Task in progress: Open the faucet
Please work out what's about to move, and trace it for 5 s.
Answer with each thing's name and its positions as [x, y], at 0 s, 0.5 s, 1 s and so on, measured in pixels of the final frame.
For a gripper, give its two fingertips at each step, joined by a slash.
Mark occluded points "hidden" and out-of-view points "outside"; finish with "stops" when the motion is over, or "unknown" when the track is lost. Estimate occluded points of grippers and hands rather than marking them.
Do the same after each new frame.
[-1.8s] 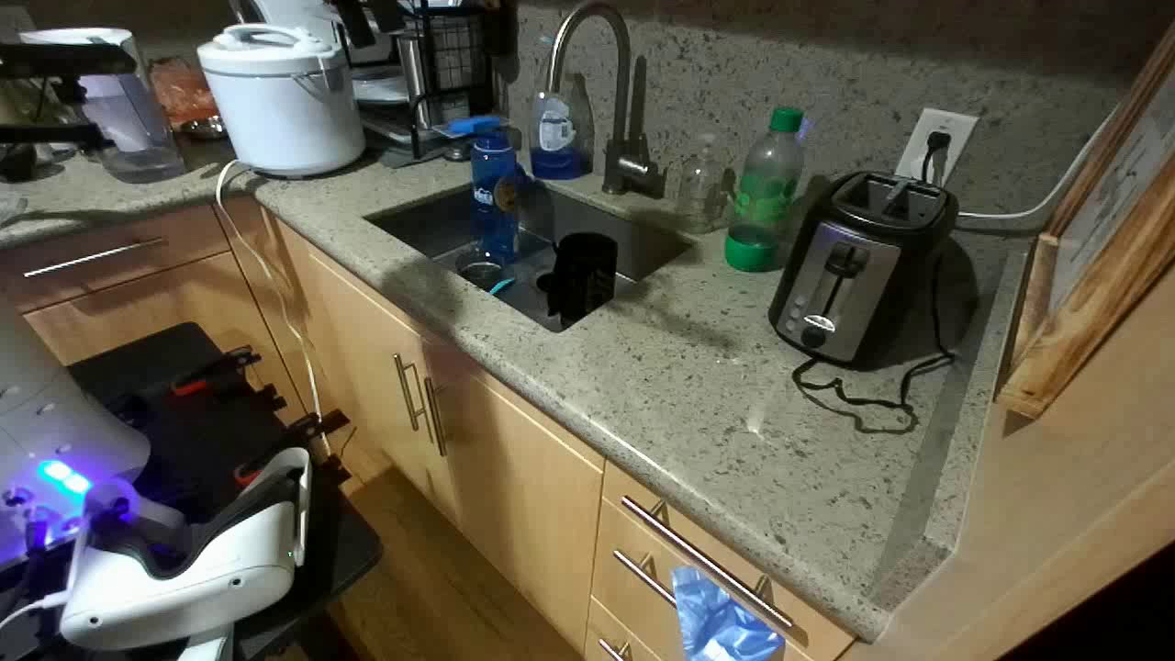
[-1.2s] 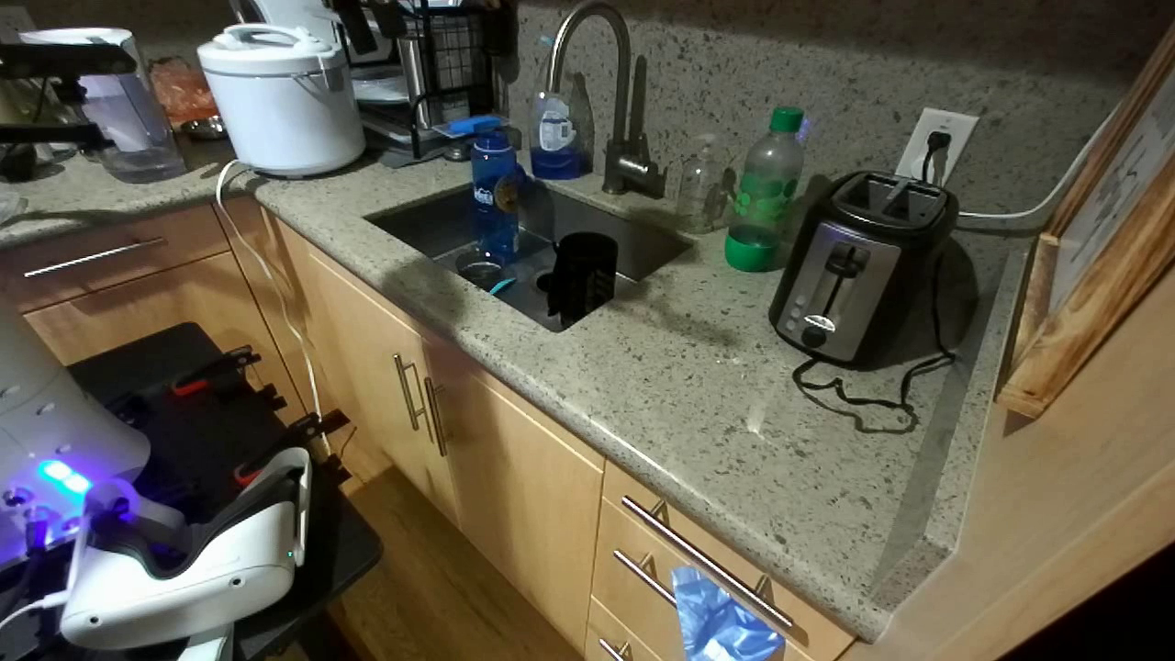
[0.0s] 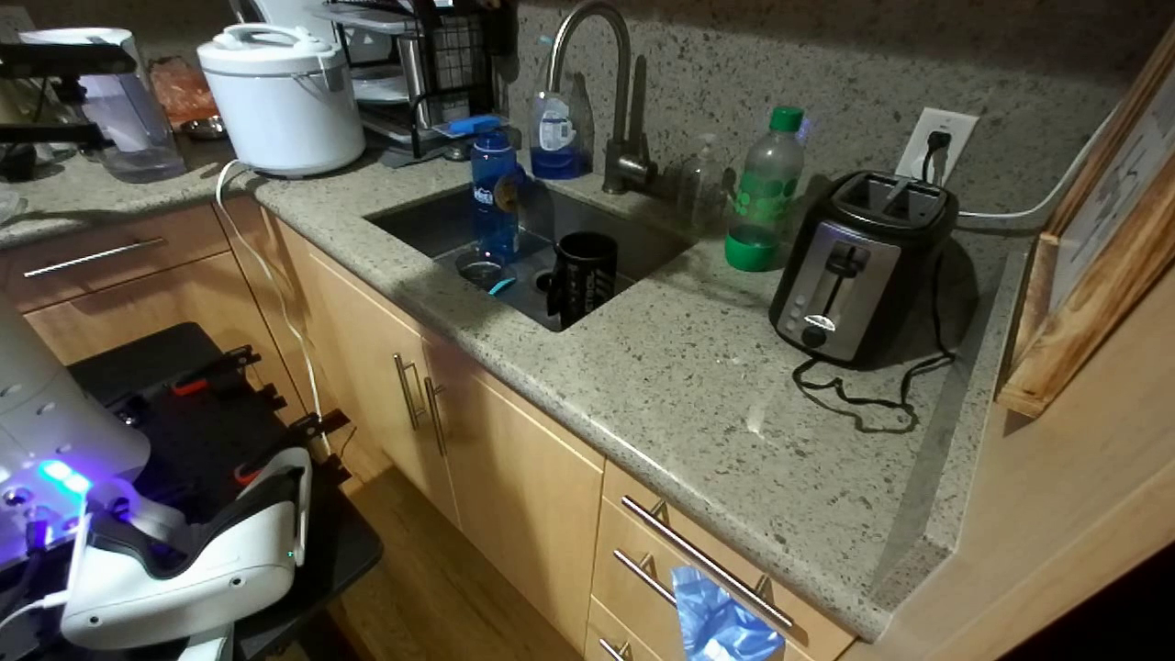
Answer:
gripper: [468, 12]/[436, 29] [478, 38]/[447, 51] [533, 113]/[505, 118] [571, 135]/[541, 138] [574, 134]/[545, 138] [598, 142]/[568, 143] [619, 148]/[593, 147] [622, 153]/[614, 152] [626, 158]/[625, 158] [630, 147]/[630, 147] [641, 159]/[640, 159]

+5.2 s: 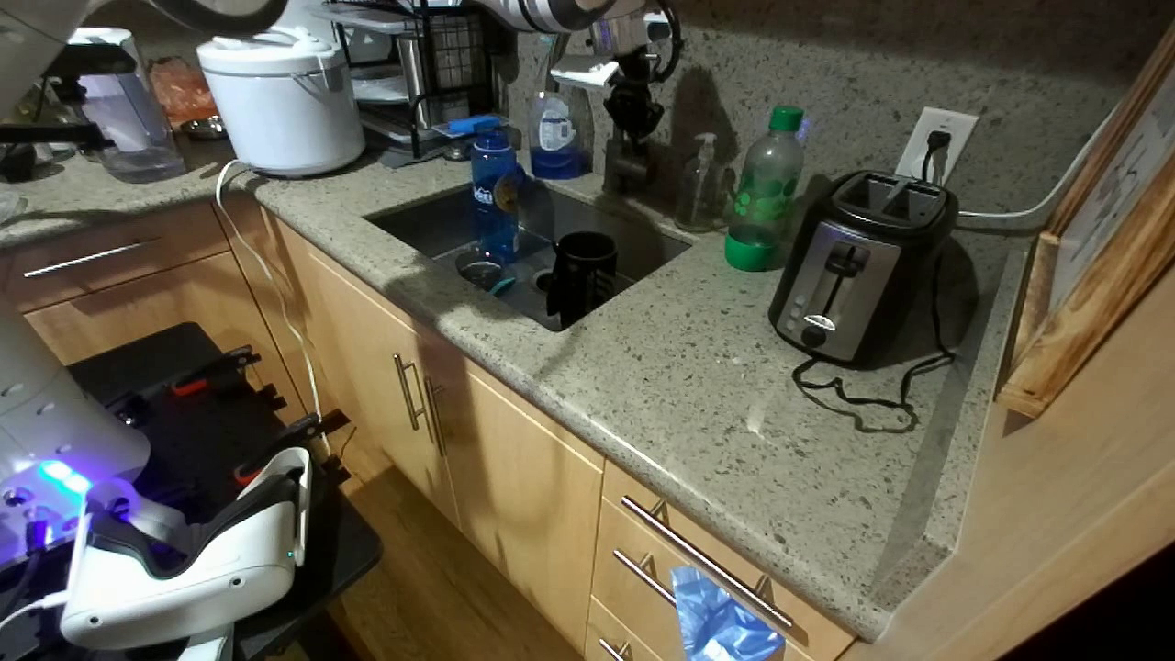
gripper: [642, 154]/[641, 154] [629, 137]/[628, 137] [623, 124]/[623, 124] [627, 126]/[627, 126] stops

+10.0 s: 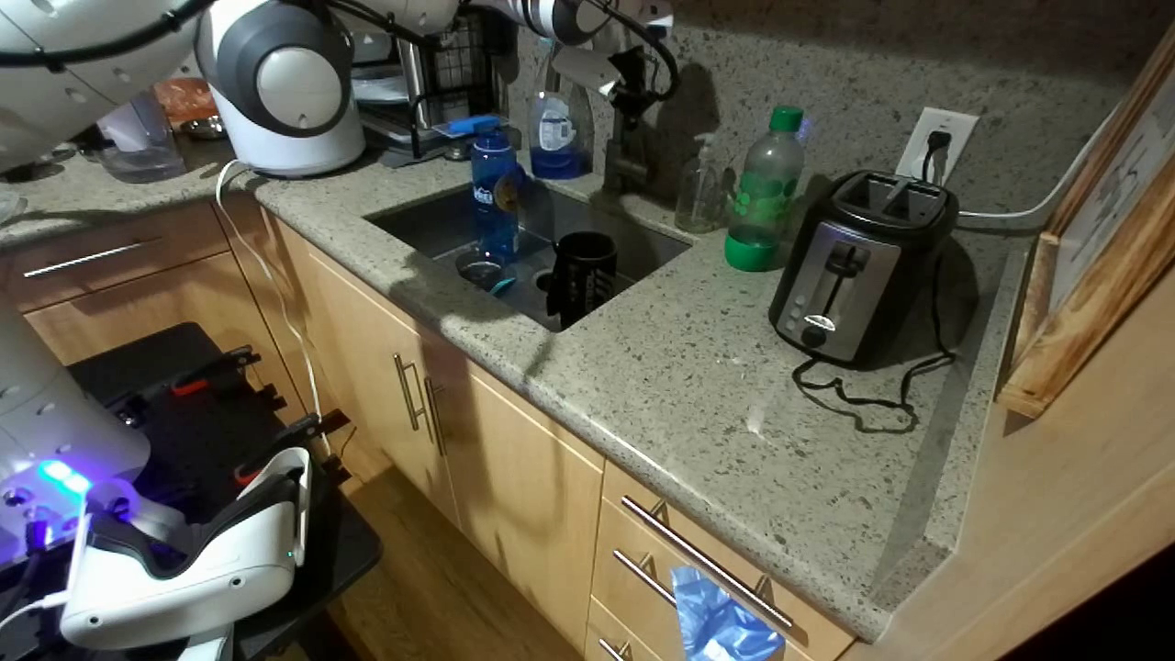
gripper: [633, 129]/[632, 128] [632, 137]/[632, 136] [637, 137]/[636, 137] [639, 138]/[638, 138] [647, 143]/[647, 143] [652, 152]/[651, 152] [654, 146]/[653, 145] [661, 137]/[660, 137] [670, 130]/[669, 130] [675, 131]/[674, 131] [668, 142]/[667, 142]

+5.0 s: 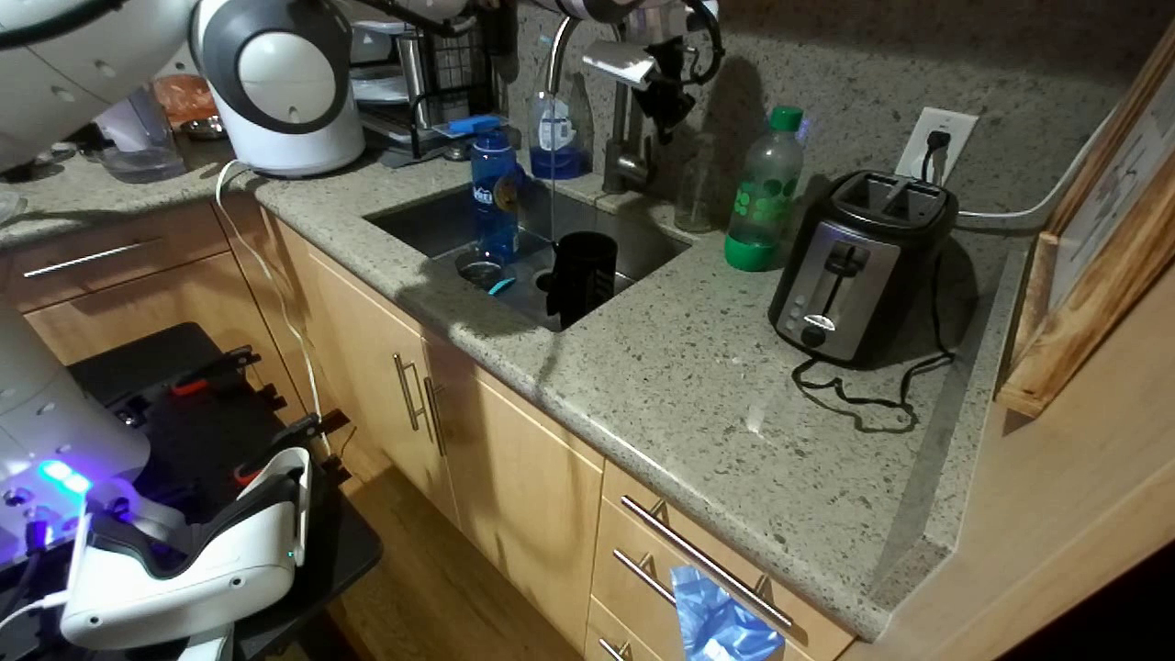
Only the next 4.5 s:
gripper: [668, 142]/[667, 142] [664, 147]/[664, 146] [664, 149]/[663, 149] [674, 172]/[673, 172] [679, 178]/[678, 178] [670, 190]/[670, 190] [664, 204]/[663, 204] [659, 206]/[658, 206] [648, 214]/[647, 213] [614, 226]/[614, 225]

